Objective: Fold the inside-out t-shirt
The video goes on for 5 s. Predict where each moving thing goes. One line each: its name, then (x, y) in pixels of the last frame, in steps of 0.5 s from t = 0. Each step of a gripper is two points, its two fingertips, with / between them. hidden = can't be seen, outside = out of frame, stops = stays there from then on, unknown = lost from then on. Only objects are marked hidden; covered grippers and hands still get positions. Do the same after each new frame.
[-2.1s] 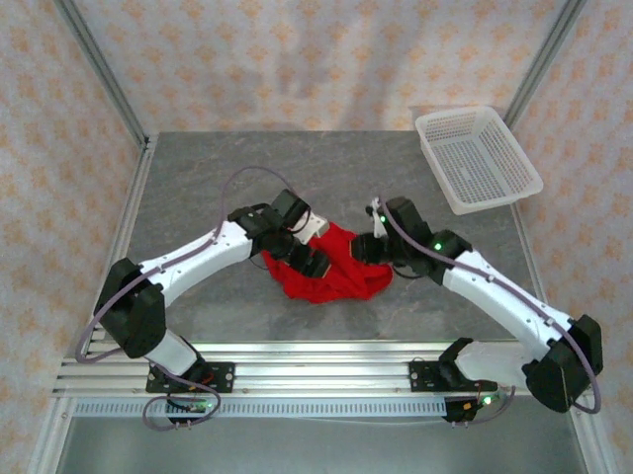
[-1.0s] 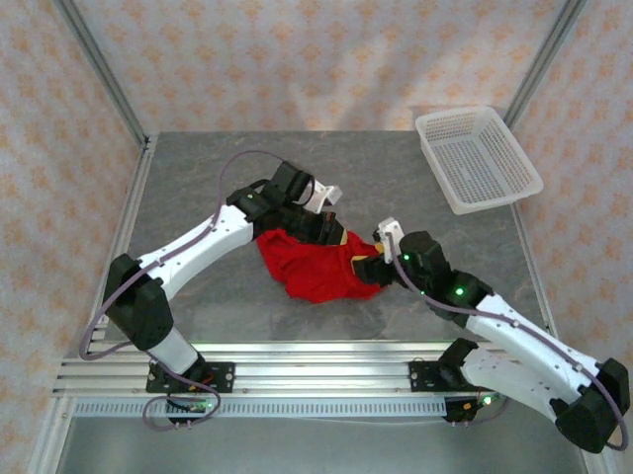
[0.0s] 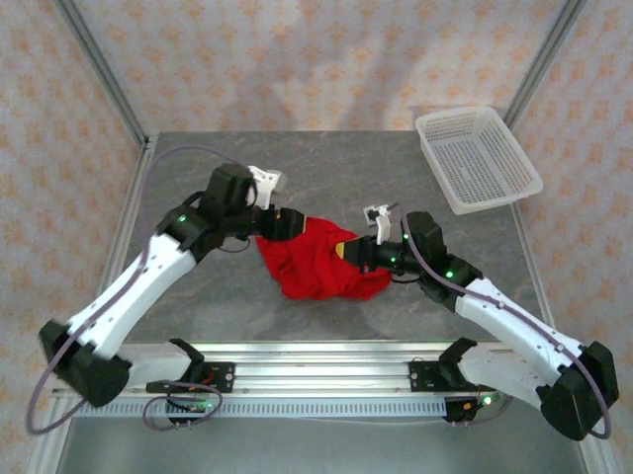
red t-shirt: (323, 260) (325, 259) (324, 258) (326, 257) (331, 260) (335, 263) (327, 250) (283, 184) (287, 215) (286, 215) (283, 211)
robot's left gripper: (286, 218)/(305, 222) (309, 236)/(324, 248) (338, 226)/(338, 226) (344, 228)/(344, 228) (320, 217)/(337, 222) (265, 227)/(291, 220) (289, 183)/(289, 183) (304, 236)/(317, 242) (271, 224)/(294, 224) (280, 246)/(297, 240) (283, 228)/(283, 228)
robot's right gripper: (338, 246)/(338, 246) (333, 242)/(333, 242) (351, 238)/(358, 237) (347, 228)/(369, 211) (381, 215)/(381, 215) (404, 240)/(423, 245) (385, 228)/(405, 234) (407, 207)/(430, 216) (332, 230)/(352, 232) (311, 232)/(329, 234) (316, 229)/(316, 229)

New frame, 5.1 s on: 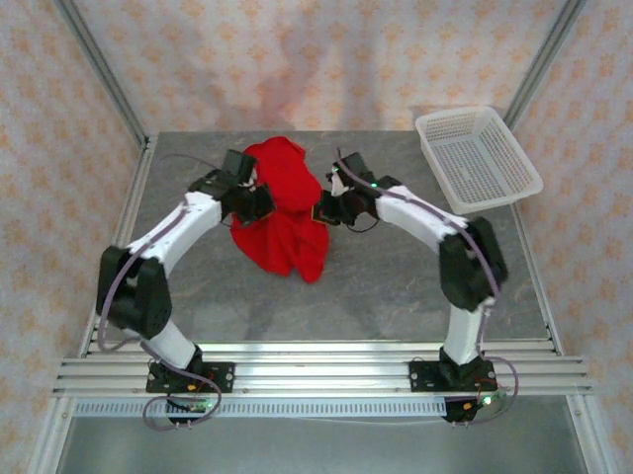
red t-shirt: (283, 210) (300, 230) (306, 236) (304, 229) (301, 227) (302, 233) (304, 238) (305, 239) stops
robot's left gripper: (272, 210)/(272, 210) (255, 202)/(276, 197) (292, 232)/(294, 230) (294, 186)/(294, 186) (302, 197)/(302, 197) (290, 206)/(290, 206) (252, 205)/(266, 198) (306, 207)/(309, 201) (305, 199)/(305, 199) (307, 209)/(307, 209) (302, 209)/(302, 209)
robot's right gripper: (314, 218)/(314, 218) (304, 213)/(304, 213) (306, 215)/(306, 215) (334, 244)/(344, 244) (299, 218)/(316, 211) (307, 217)/(308, 217) (318, 202)/(318, 202) (317, 200)/(317, 200) (327, 216)/(344, 218) (314, 225)/(328, 225) (321, 226)/(321, 226)

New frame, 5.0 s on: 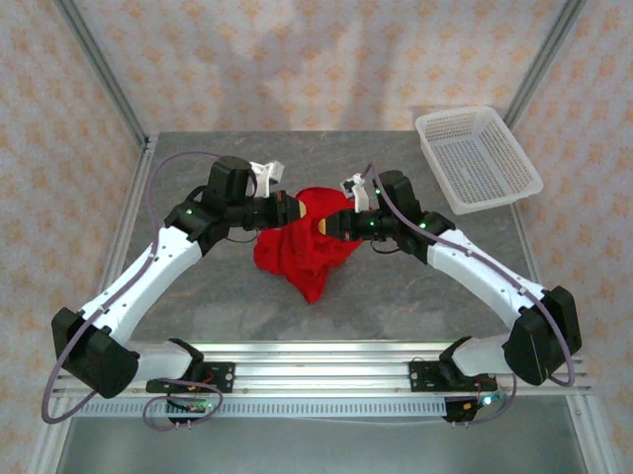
red t-shirt: (310, 239) (313, 243) (315, 246) (315, 246) (315, 246) (317, 244) (317, 243) (316, 243) (316, 244) (319, 246) (326, 249)
robot's left gripper: (303, 210)/(303, 210) (272, 199)/(287, 197) (285, 218)/(291, 218) (301, 226)/(313, 225) (307, 226)/(307, 226) (300, 191)/(300, 191) (307, 203)/(307, 203) (313, 202)/(313, 202) (313, 202)/(313, 202) (300, 205)/(300, 205) (282, 209)/(295, 207)
robot's right gripper: (321, 227)/(321, 227) (322, 210)/(322, 210) (316, 214)/(316, 214) (316, 215)/(316, 215) (317, 215)/(317, 215) (345, 226)/(345, 226) (342, 230)/(360, 221) (325, 220)/(341, 206) (321, 245)/(330, 233) (347, 233)/(347, 233) (377, 253)/(395, 251)

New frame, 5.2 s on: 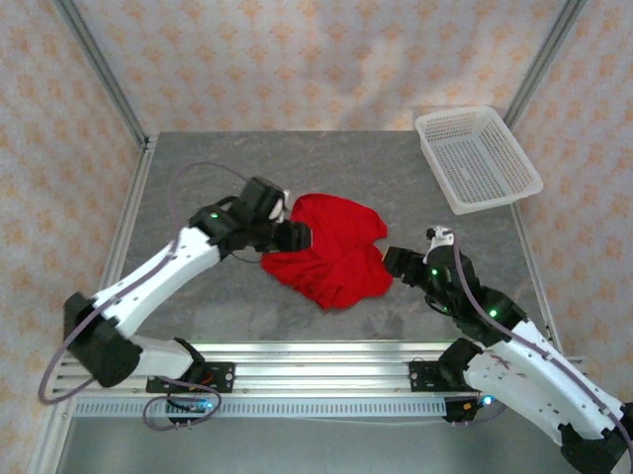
red t-shirt: (328, 250) (327, 246) (319, 236) (310, 226) (310, 228) (310, 228) (312, 227) (309, 224) stops
robot's left gripper: (291, 241)/(308, 239) (306, 269)/(306, 269) (266, 223)/(266, 223) (265, 223)/(276, 222) (252, 225)/(267, 223) (253, 237)/(268, 235) (253, 237)/(268, 234) (273, 241)/(275, 240) (269, 224)/(269, 224) stops
robot's right gripper: (389, 251)/(411, 255) (365, 262)/(384, 266) (359, 278)/(359, 278) (358, 278)/(373, 280) (351, 258)/(362, 255) (356, 265)/(360, 264) (362, 251)/(362, 251) (354, 272)/(355, 272) (357, 278)/(371, 274) (337, 281)/(354, 275) (343, 285)/(347, 283)

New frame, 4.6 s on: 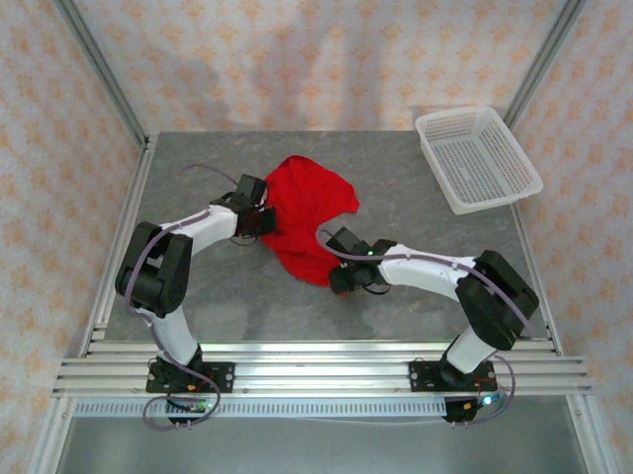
red t-shirt: (308, 220) (307, 219) (302, 208) (280, 178) (285, 172) (321, 244) (321, 244) (322, 244) (324, 239) (336, 225) (371, 214)
robot's left gripper: (269, 225)/(269, 225) (269, 226)/(269, 226) (263, 221)/(263, 221) (246, 107)/(246, 107) (278, 96)/(292, 96) (253, 209)/(268, 208) (251, 256)/(265, 255) (263, 252)/(270, 252) (244, 225)/(244, 225) (216, 174)/(216, 174) (194, 186)/(194, 186)
robot's right gripper: (338, 282)/(354, 276) (343, 285)/(347, 283) (350, 285)/(350, 285) (362, 252)/(362, 252) (366, 196)/(366, 196) (386, 225)/(386, 225) (387, 226)/(387, 226) (395, 229)/(395, 229) (416, 227)/(416, 227) (464, 183)/(464, 183) (511, 179)/(511, 179)

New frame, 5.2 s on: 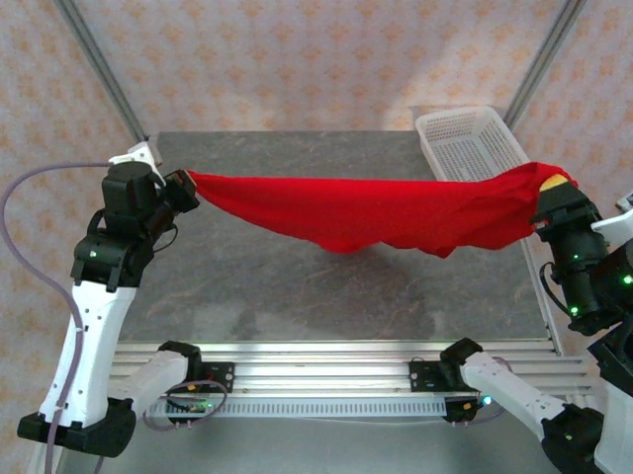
red t-shirt: (388, 208) (341, 238) (319, 252) (319, 252) (319, 252) (319, 252) (319, 252) (320, 247) (325, 225) (330, 202) (333, 184)
robot's left gripper: (185, 177)/(185, 177) (211, 163)/(214, 162) (213, 215)/(222, 208) (259, 300)/(266, 293) (273, 295)/(280, 287) (271, 294)/(278, 286) (273, 302)/(281, 293) (275, 297)/(280, 292) (277, 291)/(282, 285) (277, 289)/(277, 289) (78, 148)/(78, 148)
robot's right gripper: (551, 177)/(551, 177) (421, 138)/(421, 138) (394, 184)/(394, 184) (400, 188)/(400, 188) (400, 188)/(400, 188) (402, 187)/(402, 187) (403, 187)/(403, 187) (403, 186)/(403, 186) (403, 187)/(403, 187) (404, 188)/(404, 188) (516, 109)/(516, 109)

